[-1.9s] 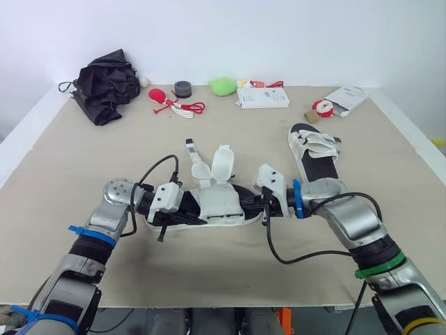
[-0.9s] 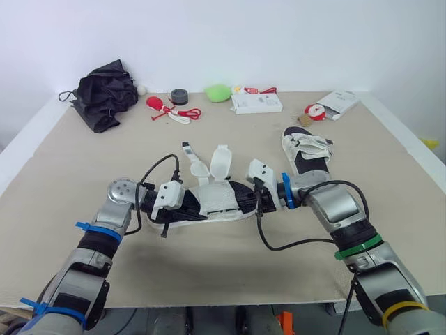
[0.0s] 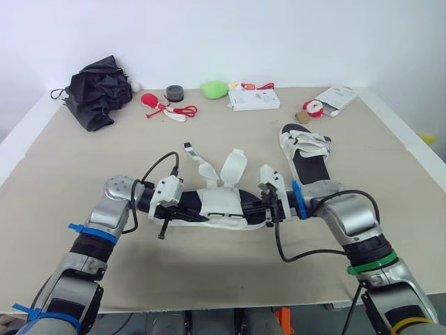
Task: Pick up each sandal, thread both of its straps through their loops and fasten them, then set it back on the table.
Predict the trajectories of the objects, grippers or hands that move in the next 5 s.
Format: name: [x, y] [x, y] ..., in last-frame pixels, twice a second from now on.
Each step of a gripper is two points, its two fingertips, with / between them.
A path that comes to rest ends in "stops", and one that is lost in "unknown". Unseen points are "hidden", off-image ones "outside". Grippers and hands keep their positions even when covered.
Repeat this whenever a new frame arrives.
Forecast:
white and black sandal: [209, 209] [205, 211] [202, 212] [200, 212] [197, 211] [196, 212] [195, 213] [195, 213] stops
left gripper: [209, 220]/[206, 218] [206, 225]/[203, 223] [206, 239]/[198, 234] [178, 177]/[174, 181] [196, 151]/[184, 165] [197, 140]/[190, 150] [199, 128]/[196, 134] [207, 154]/[205, 158] [201, 200]/[198, 207] [193, 226]/[188, 234] [199, 255]/[192, 251]
right gripper: [229, 209]/[229, 212] [223, 216]/[224, 219] [221, 216]/[222, 220] [219, 217]/[220, 221] [215, 216]/[216, 219] [215, 217]/[215, 220] [214, 217]/[215, 221] [214, 218]/[214, 222] [212, 218]/[213, 222] stops

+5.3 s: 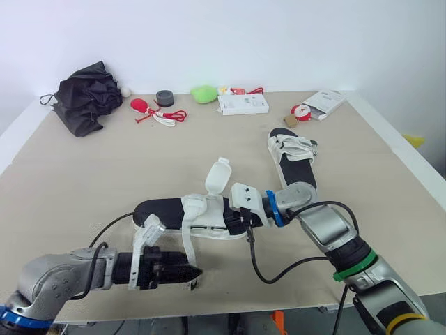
white and black sandal: [192, 216] [190, 217] [188, 216] [186, 216] stops
left gripper: [203, 271]/[194, 261] [206, 271]/[202, 271] [197, 255]/[194, 257] [202, 224]/[199, 226] [206, 207]/[201, 208] [201, 225]/[198, 225] [203, 224]/[200, 225] [202, 232]/[198, 232] [201, 234]/[198, 235] [195, 233]/[191, 233] [178, 236]/[178, 221]

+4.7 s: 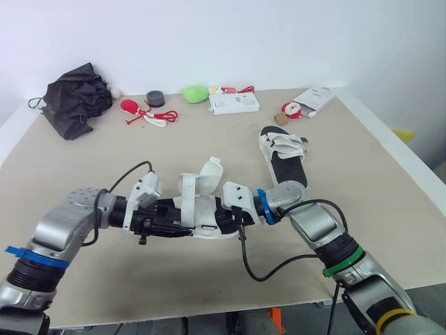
left gripper: [192, 232]/[189, 232] [169, 238]/[170, 214] [187, 264]/[180, 232] [202, 252]/[190, 237] [199, 257]/[195, 258] [207, 232]/[203, 234] [209, 199]/[205, 205] [206, 180]/[201, 192] [200, 166]/[196, 183] [198, 160]/[193, 181] [206, 158]/[199, 179]

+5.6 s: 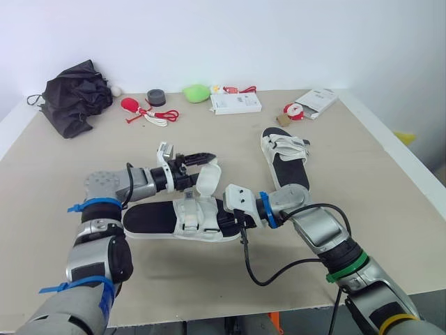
left gripper: [216, 156]/[206, 177] [217, 152]/[209, 167] [219, 149]/[213, 157] [216, 154]/[212, 157] [199, 193]/[193, 193] [181, 231]/[174, 229] [174, 264]/[166, 258] [210, 278]/[201, 261] [220, 276]/[214, 271] [208, 230]/[204, 231] [210, 204]/[206, 206]

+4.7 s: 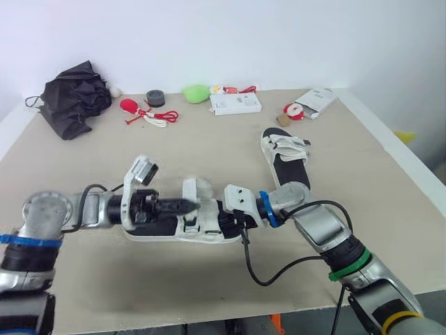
left gripper: [201, 205]/[197, 207] [217, 203]/[213, 205] [217, 215]/[213, 216] [215, 218]/[211, 220] [214, 216]/[211, 218] [215, 217]/[211, 219] [216, 222]/[212, 223] [217, 228]/[212, 226] [217, 234]/[211, 221] [217, 219]/[211, 208] [217, 227]/[211, 217]

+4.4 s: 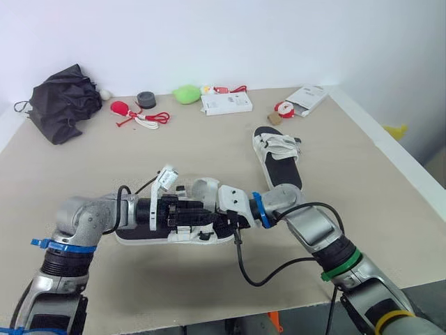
left gripper: [217, 218]/[210, 206] [217, 226]/[211, 216] [217, 233]/[212, 225] [207, 235]/[203, 225] [183, 226]/[182, 211] [190, 287]/[189, 263] [203, 263]/[196, 243] [208, 255]/[199, 237] [217, 251]/[205, 235] [215, 241]/[211, 241] [203, 291]/[200, 289]

